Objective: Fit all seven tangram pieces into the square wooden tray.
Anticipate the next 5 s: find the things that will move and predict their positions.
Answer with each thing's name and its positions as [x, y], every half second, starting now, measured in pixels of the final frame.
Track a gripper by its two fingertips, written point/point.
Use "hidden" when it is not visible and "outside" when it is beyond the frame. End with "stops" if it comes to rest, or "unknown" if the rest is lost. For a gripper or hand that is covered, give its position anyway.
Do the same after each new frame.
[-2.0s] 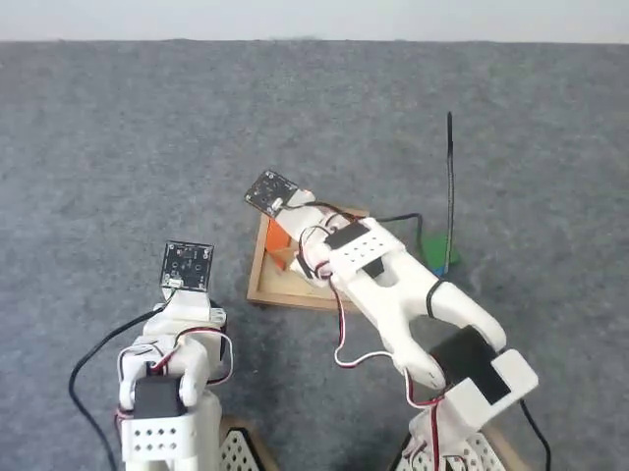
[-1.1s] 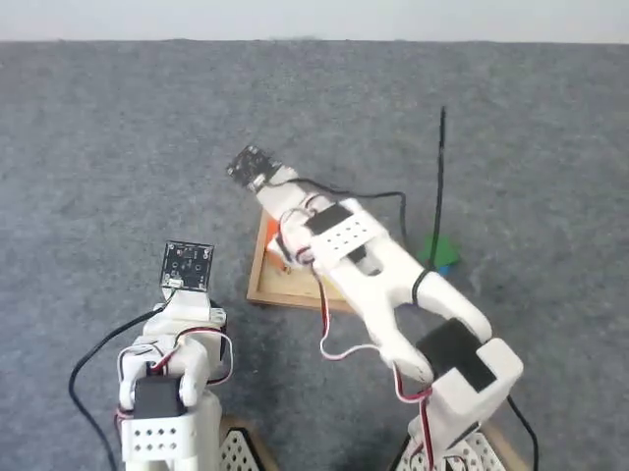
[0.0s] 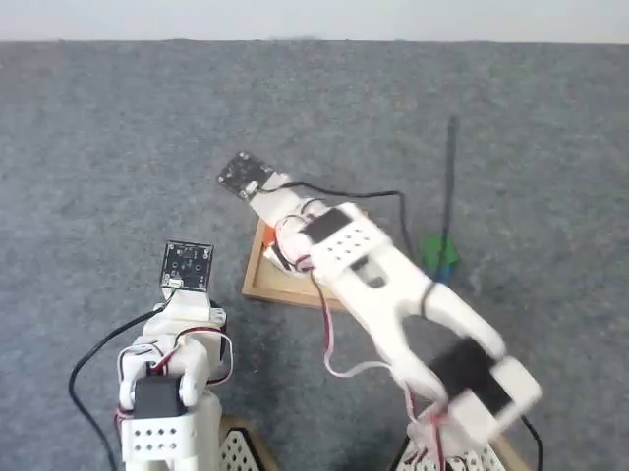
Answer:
right gripper: [296, 251]/[305, 244] [408, 261]/[425, 252] [423, 265]/[448, 252] [423, 262]/[450, 249] [423, 260]/[453, 245] [386, 265]/[414, 249] [339, 274]/[366, 255] [292, 282]/[317, 261] stops

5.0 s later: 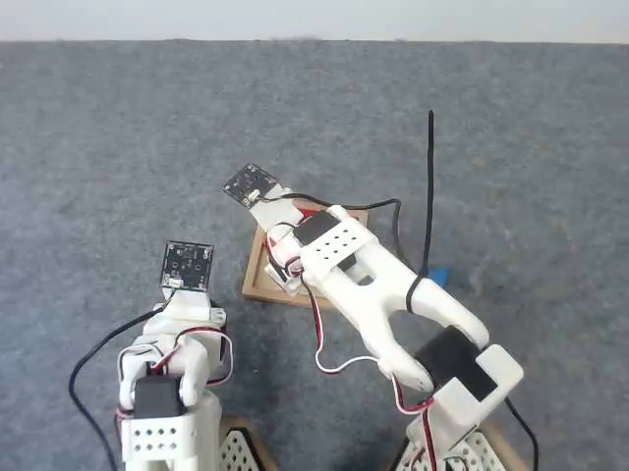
right gripper: [290, 279]/[316, 259] [289, 280]/[316, 259] [295, 271]/[319, 252] [317, 252]/[336, 240] [313, 261]/[323, 254] [312, 264]/[320, 257] [331, 241]/[340, 235] [364, 254]/[373, 250] [397, 267]/[407, 264] [423, 277]/[433, 275] [422, 276]/[432, 274]

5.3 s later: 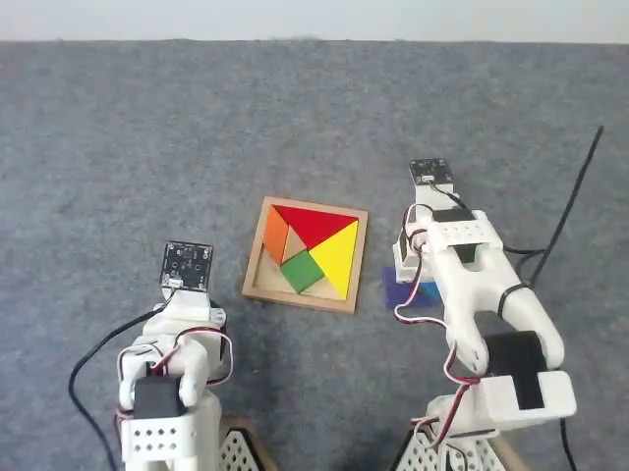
small blue triangle: [431, 289] [431, 289] [431, 289] [431, 289] [435, 292] [441, 292] [444, 289] [444, 288] [444, 286] [425, 287] [400, 290]
right gripper: [421, 275]/[431, 273] [427, 273]/[438, 272] [430, 273]/[441, 273] [421, 285]/[430, 282] [424, 285]/[435, 282] [434, 282]/[457, 282] [438, 280]/[466, 281] [435, 278]/[461, 279] [432, 275]/[457, 277] [418, 276]/[443, 275] [402, 277]/[426, 273]

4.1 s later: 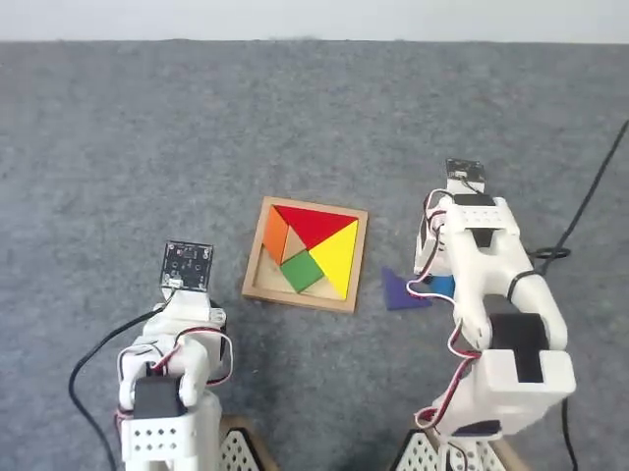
small blue triangle: [444, 286] [420, 288] [395, 290] [380, 294] [380, 302] [385, 314] [391, 327] hidden hidden hidden hidden
purple triangle: [401, 294] [401, 294] [401, 294] [401, 294] hidden hidden hidden hidden hidden hidden [412, 286]
right gripper: [431, 275]/[456, 277] [415, 276]/[439, 274] [398, 278]/[423, 272] [385, 285]/[408, 276] [378, 300]/[400, 288] [378, 311]/[399, 298] [378, 322]/[397, 308] [380, 333]/[400, 318] [384, 335]/[404, 320] [379, 311]/[399, 297] [352, 270]/[373, 258]

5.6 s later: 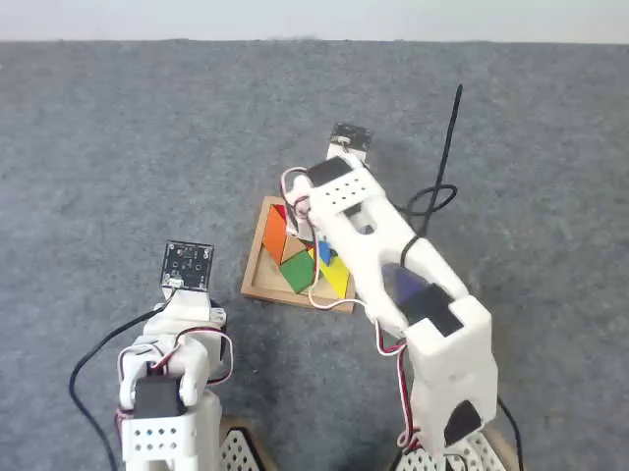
small blue triangle: [323, 249] [310, 262] [313, 270] [314, 271] [315, 272] [316, 274] [313, 275] [312, 277] [310, 278] [308, 283] [312, 288]
right gripper: [310, 239]/[331, 245] [292, 251]/[314, 258] [288, 249]/[316, 258] [298, 252]/[321, 255] [309, 254]/[325, 252] [319, 256]/[329, 249] [332, 257]/[341, 250] [335, 264]/[344, 257] [335, 262]/[344, 255] [330, 268]/[339, 261] [333, 277]/[342, 270]

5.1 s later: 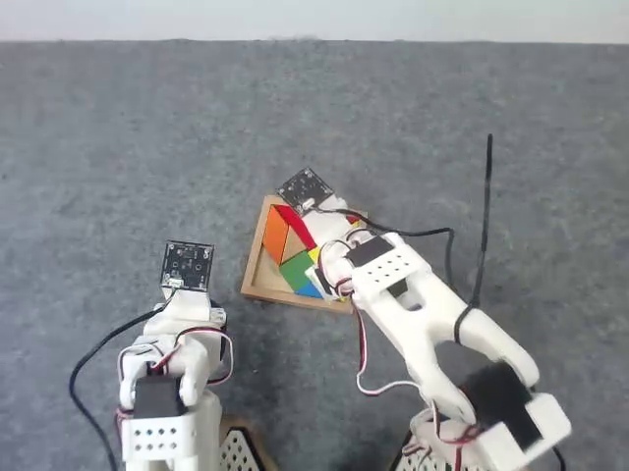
right gripper: [334, 279]/[343, 272] [321, 289]/[330, 282] [330, 287]/[339, 281] [375, 286]/[387, 278] [404, 290]/[416, 282] [422, 296]/[434, 291] [439, 303]/[451, 299] [445, 278]/[457, 274] [435, 244]/[448, 239] [395, 263]/[410, 258] [387, 287]/[403, 279]

